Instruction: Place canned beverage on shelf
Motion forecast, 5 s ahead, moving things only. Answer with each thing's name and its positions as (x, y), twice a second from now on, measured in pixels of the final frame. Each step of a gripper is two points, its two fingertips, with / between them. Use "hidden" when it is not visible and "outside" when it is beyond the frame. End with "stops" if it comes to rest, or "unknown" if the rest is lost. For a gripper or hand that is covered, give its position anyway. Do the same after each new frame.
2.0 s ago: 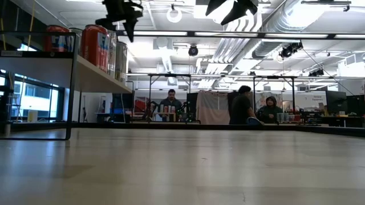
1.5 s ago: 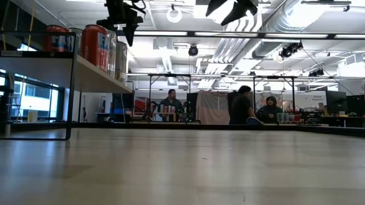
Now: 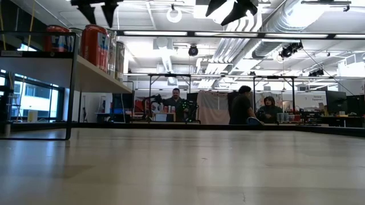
robot's left gripper: (96, 23)/(110, 22) (84, 31)/(100, 32) (84, 34)/(100, 35) (81, 37)/(97, 40) (82, 37)/(98, 40) (79, 46)/(96, 49) (82, 44)/(98, 46) stops

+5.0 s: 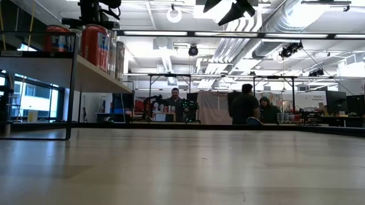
robot's left gripper: (84, 44)/(100, 45) (85, 32)/(101, 31) (87, 14)/(103, 8) (70, 9)/(87, 2) (59, 25)/(78, 24) (70, 31)/(88, 29) (70, 30)/(88, 28) (68, 15)/(86, 10) (74, 25)/(91, 24) (74, 27)/(92, 27) (75, 28)/(92, 28)

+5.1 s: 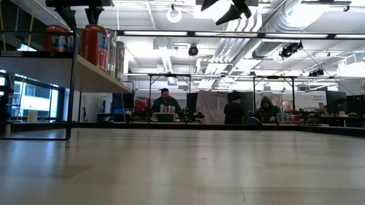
robot's left gripper: (75, 28)/(92, 28) (74, 27)/(91, 28) (75, 27)/(90, 28) (75, 27)/(90, 28) (79, 20)/(94, 19) (105, 8)/(119, 4) (97, 25)/(111, 30) (99, 35)/(114, 35) (96, 41)/(111, 42) (98, 45)/(112, 45) (96, 45)/(110, 45)

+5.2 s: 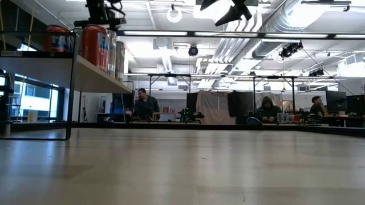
robot's left gripper: (97, 42)/(111, 42) (116, 13)/(128, 7) outside outside outside outside outside outside outside stops
robot's right gripper: (201, 12)/(215, 25) (201, 13)/(213, 25) (203, 15)/(212, 24) (223, 31)/(227, 38) (302, 19)/(289, 37) (359, 34)/(341, 48) outside/(360, 60) outside/(349, 66) outside/(363, 77) outside outside

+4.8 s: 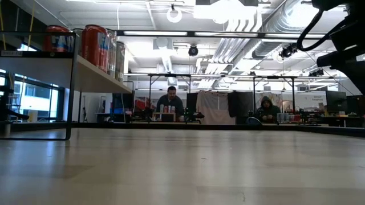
red soda can: hidden hidden (270, 79) (215, 99) (206, 104) stops
robot's left gripper: outside outside outside outside outside outside outside outside (184, 42)/(195, 27) (211, 55)/(219, 37) (204, 81)/(208, 71)
robot's right gripper: outside outside (270, 68)/(274, 76) (204, 87)/(219, 92) (191, 94)/(211, 99) (183, 57)/(203, 66) (231, 31)/(250, 35) (268, 26)/(288, 34) (272, 8)/(289, 15) (274, 7)/(289, 14) (276, 6)/(290, 14)

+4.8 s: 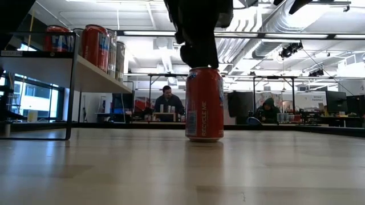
red soda can: (205, 105) (205, 105) (206, 105) (201, 97) (190, 85) (153, 40) (118, 12) (87, 10) (56, 8) (35, 9) (31, 16)
robot's left gripper: (210, 73)/(216, 60) (206, 89)/(210, 82) (203, 95)/(206, 90) (206, 97)/(207, 93) (193, 78)/(189, 74) (165, 30)/(161, 22) outside outside (54, 10)/outside (41, 15)/outside (28, 23)/(3, 3)
robot's right gripper: (276, 6)/(290, 14) (275, 5)/(290, 14) (275, 5)/(290, 14) (274, 5)/(290, 14) (273, 5)/(289, 13) outside/(280, 7) outside/(264, 5) (235, 2)/(255, 13) (227, 7)/(248, 17) (227, 7)/(248, 18) (224, 4)/(245, 17)

